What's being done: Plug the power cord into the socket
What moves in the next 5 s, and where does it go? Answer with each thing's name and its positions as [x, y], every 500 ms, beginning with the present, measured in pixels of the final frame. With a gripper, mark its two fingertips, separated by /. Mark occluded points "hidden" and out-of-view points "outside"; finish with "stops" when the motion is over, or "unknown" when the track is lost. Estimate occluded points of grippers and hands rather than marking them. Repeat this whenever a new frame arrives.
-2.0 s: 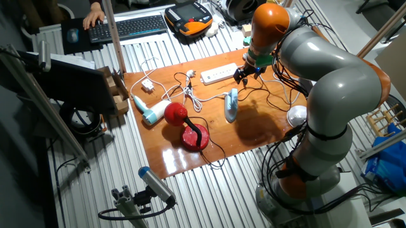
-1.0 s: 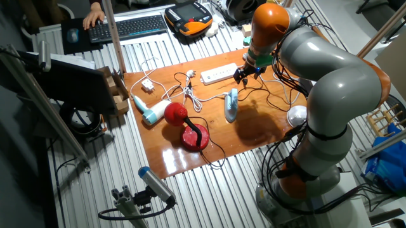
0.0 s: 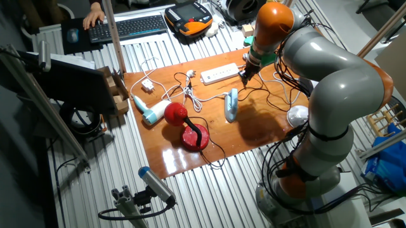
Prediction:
gripper: [242, 82]/[247, 80] [245, 81]/[245, 81] [244, 81]/[245, 81] [245, 80]/[245, 80] [241, 81]/[241, 81] [237, 83]/[237, 83] [232, 85]/[232, 85] [229, 85]/[229, 85] [227, 86]/[227, 86] [223, 87]/[223, 87] [221, 87]/[221, 87]

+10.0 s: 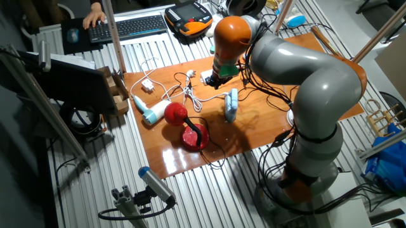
gripper: [216, 88]/[216, 88] [214, 87]/[214, 87] [208, 87]/[208, 87] [205, 87]/[205, 87] [203, 87]/[203, 87] [203, 86]/[203, 86] [203, 87]/[203, 87] [202, 86]/[202, 86] [202, 86]/[202, 86] [200, 85]/[200, 85] [198, 85]/[198, 85]

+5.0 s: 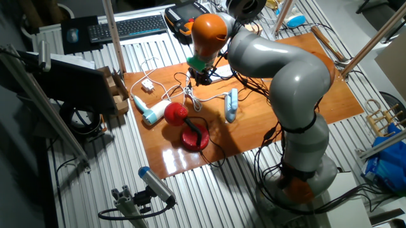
gripper: [198, 84]/[198, 84] [198, 84]/[198, 84] [198, 84]/[198, 84] [198, 84]/[198, 84] [193, 85]/[193, 85] [192, 84]/[193, 84] [190, 81]/[195, 87] [190, 80]/[195, 88] [189, 82]/[194, 90] stops

